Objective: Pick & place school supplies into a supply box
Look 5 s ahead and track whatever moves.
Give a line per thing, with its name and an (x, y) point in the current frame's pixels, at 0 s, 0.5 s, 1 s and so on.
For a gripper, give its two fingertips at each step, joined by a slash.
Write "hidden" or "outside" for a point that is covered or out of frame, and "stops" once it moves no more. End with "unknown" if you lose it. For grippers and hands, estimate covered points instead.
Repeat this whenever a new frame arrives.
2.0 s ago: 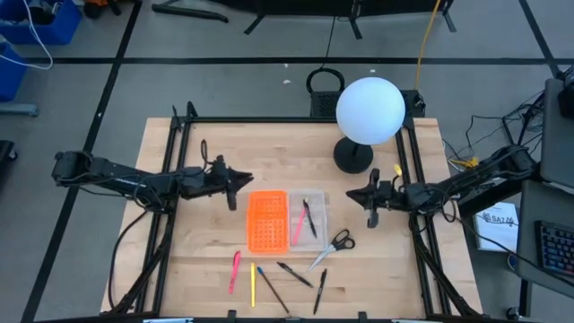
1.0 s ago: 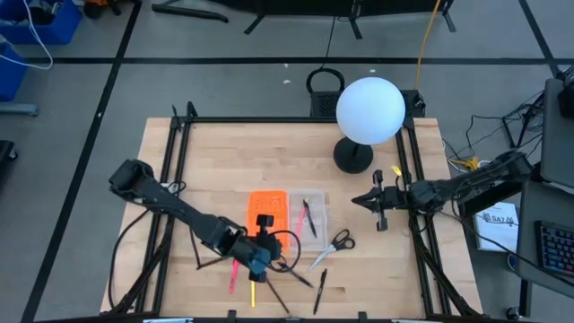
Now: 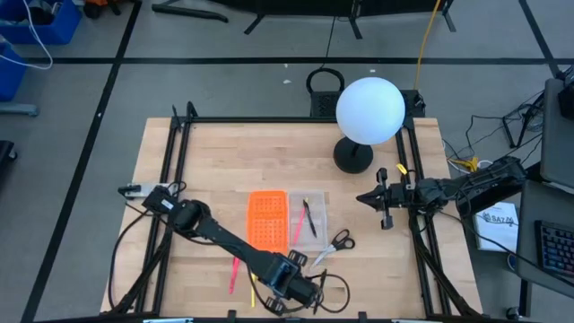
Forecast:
robot's left gripper: (294, 284)/(292, 289) (304, 272)/(296, 288) (300, 272)/(295, 283) (296, 282)/(295, 283) (290, 275)/(289, 276) (303, 238)/(302, 238) (309, 232)/(308, 232) (303, 216)/(302, 216) (298, 215)/(296, 215) (305, 210)/(296, 212) (265, 200)/(264, 211)

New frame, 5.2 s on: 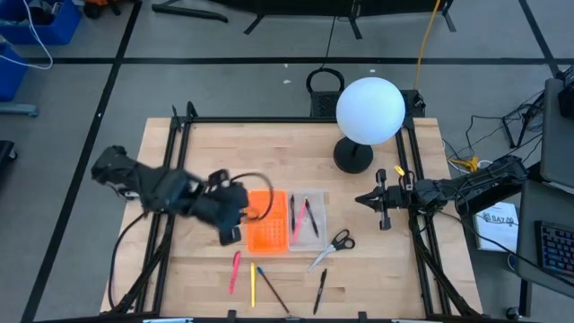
pink pen: (234, 272) (234, 272) (234, 272) (234, 272) hidden (234, 272) hidden hidden (300, 223) (301, 221) (305, 221)
robot's left gripper: (246, 202)/(248, 214) (226, 234)/(234, 239) (232, 257)/(239, 262) (223, 281)/(232, 286) (230, 272)/(238, 277) (232, 274)/(240, 279) (231, 272)/(233, 273) (249, 274)/(250, 275) (298, 237)/(299, 238) (302, 213)/(303, 213) (306, 221)/(307, 221)

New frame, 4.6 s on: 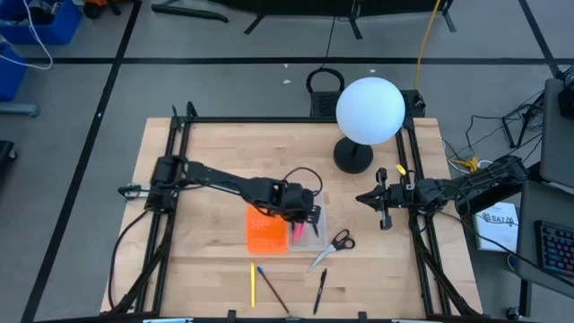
pink pen: (301, 220) (307, 222) (312, 223) stops
yellow pen: (253, 284) (253, 284) (253, 284) (253, 284) (253, 284) (253, 284) hidden hidden hidden hidden (279, 263)
robot's left gripper: (306, 218)/(307, 218) (305, 221)/(308, 222) (309, 224)/(315, 226) (282, 240)/(282, 248) (267, 288)/(263, 295) (264, 289)/(258, 294) (259, 289)/(252, 293) (255, 287)/(249, 290) (255, 289)/(251, 291) (261, 286)/(260, 286) (279, 252)/(279, 252)

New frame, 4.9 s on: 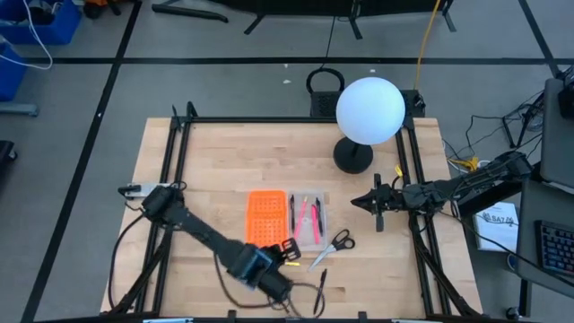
yellow pen: (279, 263) (280, 264) (280, 264) (280, 264) (280, 264) (280, 264) (280, 264) (280, 264) (279, 266) (280, 260) (282, 247)
robot's left gripper: (280, 253)/(280, 253) (279, 250)/(279, 250) (266, 205)/(266, 205) (244, 193)/(244, 193) (242, 179)/(242, 181) (242, 183)/(242, 185) (241, 179)/(241, 181) stops
robot's right gripper: (351, 201)/(351, 201) (351, 204)/(351, 204) (350, 207)/(350, 207) (341, 222)/(341, 222) (291, 254)/(291, 254) (280, 263)/(281, 256) (278, 273)/(279, 262) (281, 269)/(282, 259) (280, 270)/(280, 263) (275, 271)/(276, 269) (278, 251)/(279, 249)

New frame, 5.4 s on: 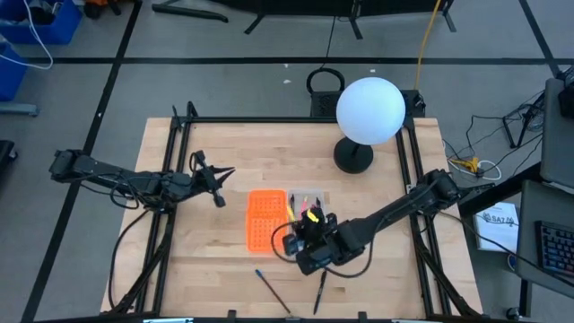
robot's left gripper: (235, 167)/(236, 169) (234, 165)/(235, 167) (233, 166)/(234, 168) (234, 167)/(234, 169) (236, 175)/(237, 176) (239, 179)/(239, 181) (239, 179)/(239, 181) (250, 201)/(250, 203) (252, 251)/(251, 253) (261, 272)/(252, 283) (263, 267)/(254, 278)
robot's right gripper: (294, 223)/(295, 223) (293, 218)/(295, 218) (296, 216)/(300, 215) (301, 208)/(306, 206) (347, 184)/(347, 184) (349, 198)/(349, 198) stops

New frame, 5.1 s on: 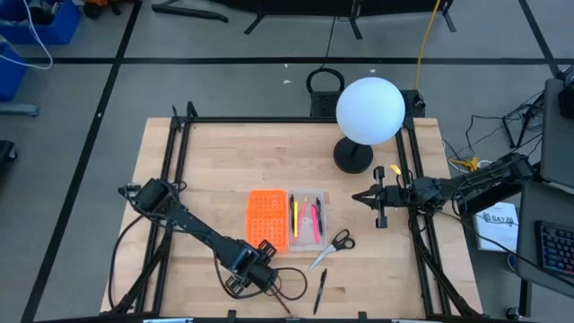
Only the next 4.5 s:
brown pencil with blue eraser: (273, 292) (272, 288) (272, 284) (286, 258) (299, 233) (302, 223) (302, 218) (300, 214) stops
robot's left gripper: (263, 267)/(254, 278) (263, 273)/(260, 277) (258, 269)/(258, 269) (278, 243)/(277, 243) (302, 207)/(301, 207) (305, 201)/(304, 201) (305, 198)/(304, 198) (303, 195)/(302, 195) stops

